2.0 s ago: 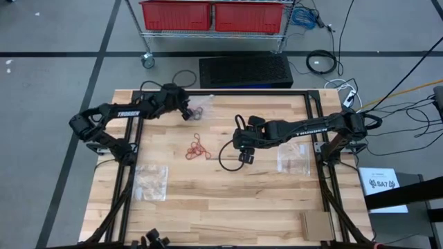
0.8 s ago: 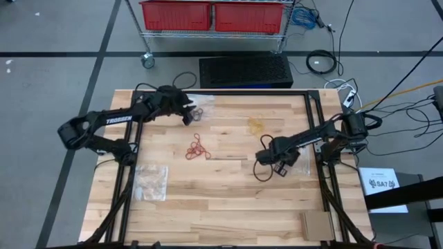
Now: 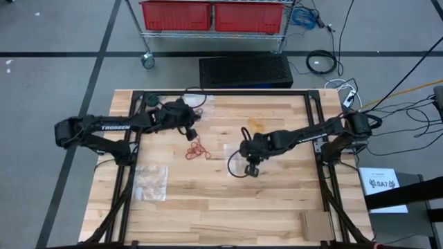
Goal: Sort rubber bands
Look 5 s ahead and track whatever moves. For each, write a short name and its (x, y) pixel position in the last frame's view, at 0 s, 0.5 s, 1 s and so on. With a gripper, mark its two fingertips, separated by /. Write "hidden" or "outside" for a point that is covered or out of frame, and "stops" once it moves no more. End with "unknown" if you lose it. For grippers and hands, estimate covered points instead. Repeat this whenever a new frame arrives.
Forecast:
clear plastic zip bag: (240, 160) (242, 160) (256, 158) (253, 163) (253, 162) (253, 161) (253, 162) (252, 164) stops
robot's left gripper: (200, 118)/(200, 118) (202, 124)/(202, 124) (202, 124)/(202, 124) (202, 124)/(202, 124) (202, 124)/(202, 124) (202, 124)/(202, 124) (202, 124)/(202, 124) (202, 124)/(202, 124) (202, 124)/(202, 124) (200, 129)/(200, 129) (201, 137)/(202, 137)
robot's right gripper: (247, 158)/(247, 158) (240, 146)/(240, 146) (263, 152)/(263, 152) (245, 155)/(245, 155) (246, 152)/(246, 152) (251, 149)/(251, 149) (259, 148)/(259, 148) (266, 158)/(266, 158) (254, 158)/(254, 158) (249, 186)/(250, 181) (245, 182)/(246, 179)

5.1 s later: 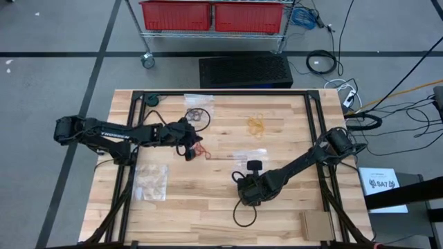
clear plastic zip bag: (251, 165) (247, 163) (246, 156) (242, 155) (239, 155) (236, 156) (231, 159) (230, 160) (230, 160) (232, 157) (232, 156)
robot's left gripper: (202, 139)/(202, 139) (209, 143)/(210, 148) (216, 142)/(216, 149) (219, 148)/(218, 155) (218, 145)/(218, 152) (219, 147)/(218, 154) (219, 148)/(218, 155) (211, 143)/(211, 143) (205, 141)/(205, 142) stops
robot's right gripper: (246, 180)/(246, 180) (245, 168)/(245, 168) (235, 151)/(235, 151) (231, 152)/(231, 152) (230, 151)/(230, 151) (229, 150)/(229, 150) (229, 152)/(229, 152) (229, 176)/(229, 175) (225, 177)/(225, 173) (224, 169)/(224, 168) (223, 165)/(223, 165)

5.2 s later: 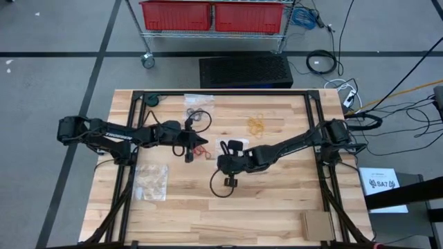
robot's left gripper: (207, 142)/(207, 143) (208, 142)/(208, 142) (208, 140)/(208, 141) (209, 154)/(209, 155) (211, 152)/(210, 157) (213, 153)/(212, 158) (214, 154)/(214, 158) stops
robot's right gripper: (222, 164)/(222, 164) (222, 170)/(223, 164) (222, 165)/(222, 165) (222, 156)/(222, 156) (221, 156)/(221, 156) (220, 156)/(220, 156) (221, 156)/(221, 156) (222, 155)/(222, 154) (216, 158)/(218, 152) (217, 154)/(217, 152) (219, 155)/(219, 155)

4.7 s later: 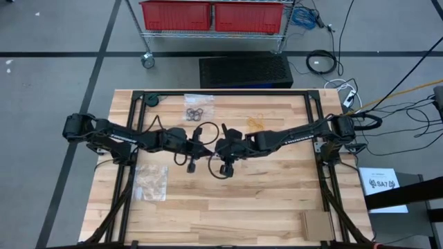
robot's right gripper: (218, 154)/(218, 154) (222, 156)/(222, 155) (232, 161)/(232, 160) (240, 163)/(241, 162) (245, 164)/(245, 164) (247, 165)/(248, 164) (237, 166)/(239, 159) (223, 157)/(223, 157) (223, 152)/(223, 152) (221, 159)/(221, 159) (217, 156)/(217, 156)

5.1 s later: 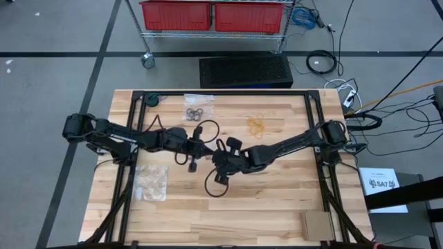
robot's right gripper: (216, 158)/(216, 158) (219, 152)/(219, 152) (217, 157)/(217, 157) (213, 153)/(213, 153) (207, 155)/(212, 148) (221, 149)/(228, 140) (216, 159)/(219, 148) (210, 159)/(211, 156) (205, 152)/(205, 152) (210, 146)/(210, 146) (224, 146)/(224, 146)

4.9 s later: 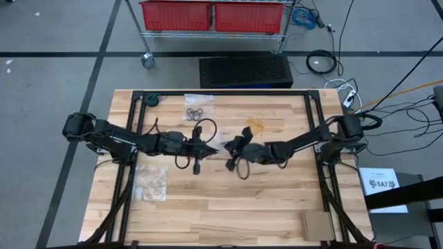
clear plastic zip bag: (222, 145) (223, 147) (226, 151) (228, 156) stops
robot's right gripper: (222, 143)/(222, 143) (221, 153)/(221, 151) (221, 161)/(224, 151) (225, 158)/(228, 148) (250, 134)/(256, 124) (264, 125)/(270, 121) (262, 128)/(267, 125) stops

